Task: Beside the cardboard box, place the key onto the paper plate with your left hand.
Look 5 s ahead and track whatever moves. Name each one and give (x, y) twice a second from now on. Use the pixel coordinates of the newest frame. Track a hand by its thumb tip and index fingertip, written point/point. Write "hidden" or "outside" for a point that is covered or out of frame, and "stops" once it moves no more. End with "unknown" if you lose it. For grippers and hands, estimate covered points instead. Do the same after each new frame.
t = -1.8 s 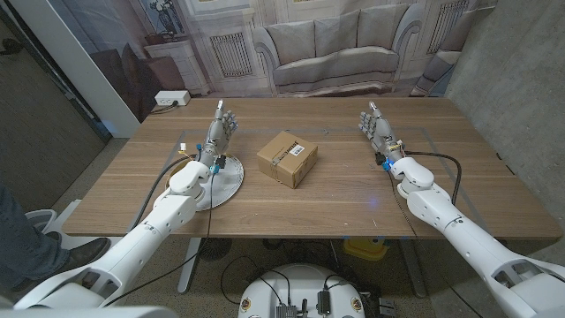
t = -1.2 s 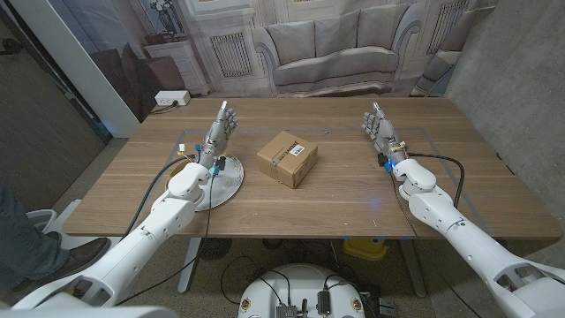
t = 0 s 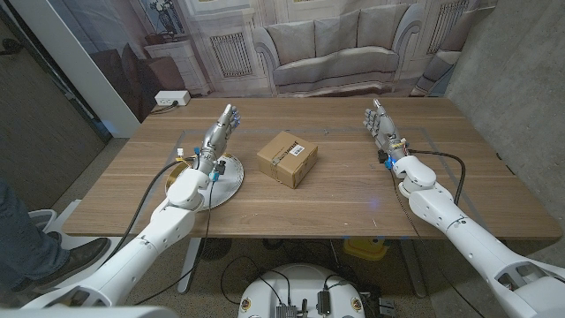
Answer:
left hand: (230, 105)/(235, 108) (230, 110)/(236, 110) (231, 113)/(236, 112) (232, 116)/(235, 113) (233, 120)/(234, 114) (236, 123)/(235, 115) (240, 127)/(236, 116) (242, 130)/(237, 118) (246, 134)/(239, 120) (251, 139)/(243, 122) (252, 144)/(242, 125)

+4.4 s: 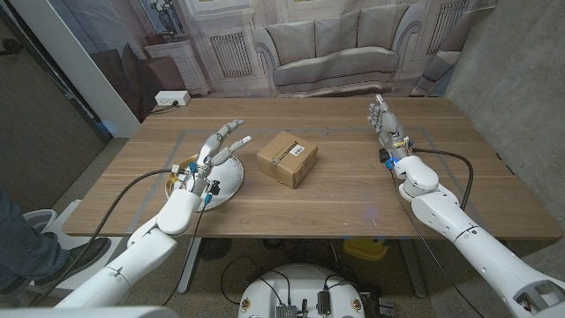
left hand: (251, 138)/(243, 122) (252, 143)/(242, 125) (253, 148)/(241, 127) (254, 152)/(242, 129) (255, 155)/(243, 130) (257, 158)/(244, 132) (259, 160)/(248, 133) (260, 163)/(249, 134) (260, 166)/(253, 136) (259, 167)/(254, 138) (258, 167)/(256, 139)

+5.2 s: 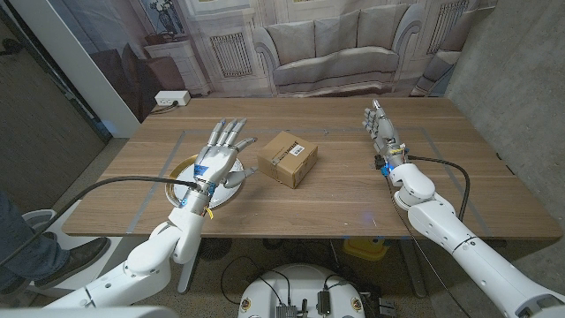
left hand: (257, 168)/(256, 140) (253, 167)/(257, 142) (254, 166)/(259, 144) (257, 167)/(263, 148) (260, 168)/(266, 152) (261, 169)/(267, 154) (264, 169)/(269, 156) (266, 169)/(271, 159) (268, 169)/(274, 162) (270, 170)/(276, 163) (273, 171)/(276, 161)

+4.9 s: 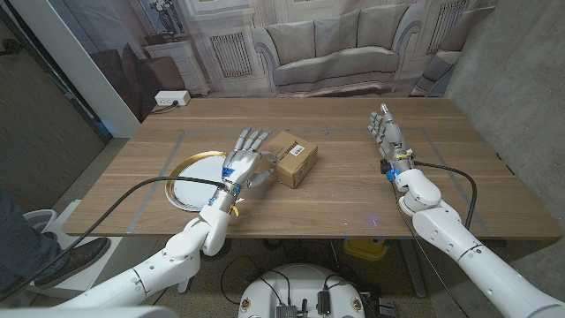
left hand: (273, 170)/(276, 162) (273, 171)/(276, 161) (273, 171)/(276, 161) (275, 168)/(276, 161) (275, 167)/(276, 162) (275, 167)/(276, 163) (275, 167)/(276, 163) (275, 167)/(275, 163) (275, 163)/(274, 161) (275, 159)/(273, 156) (274, 155)/(271, 152)

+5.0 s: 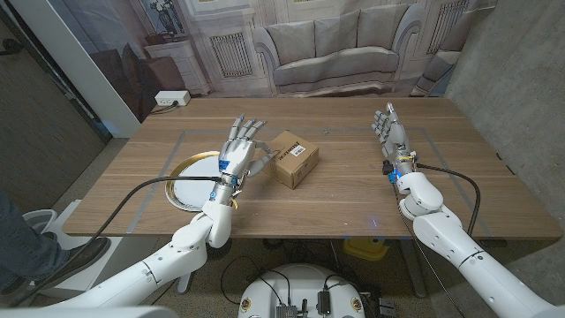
small metal key: (275, 152) (273, 149) (268, 148) (264, 147) (259, 147) (253, 148) (247, 148) (240, 148) (231, 148) (222, 149) (214, 151)
left hand: (274, 155)/(271, 152) (270, 153)/(269, 150) (265, 152)/(265, 149) (261, 151)/(261, 148) (256, 151)/(256, 148) (251, 152)/(249, 149) (245, 152)/(243, 149) (238, 151)/(236, 149) (230, 151)/(228, 150) (221, 152)/(219, 151) (214, 153)/(211, 152)

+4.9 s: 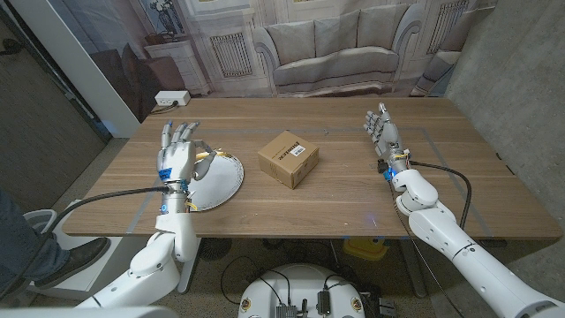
small metal key: (215, 150) (211, 153) (207, 156) (206, 158) (205, 160) (207, 163) (207, 166) (209, 169) (211, 171) stops
left hand: (215, 153)/(212, 151) (211, 155)/(207, 154) (207, 158)/(204, 157) (205, 160)/(202, 160) (204, 163)/(201, 163) (205, 165)/(203, 166) (207, 168)/(205, 169) (208, 172)/(207, 171) (210, 175)/(209, 173) stops

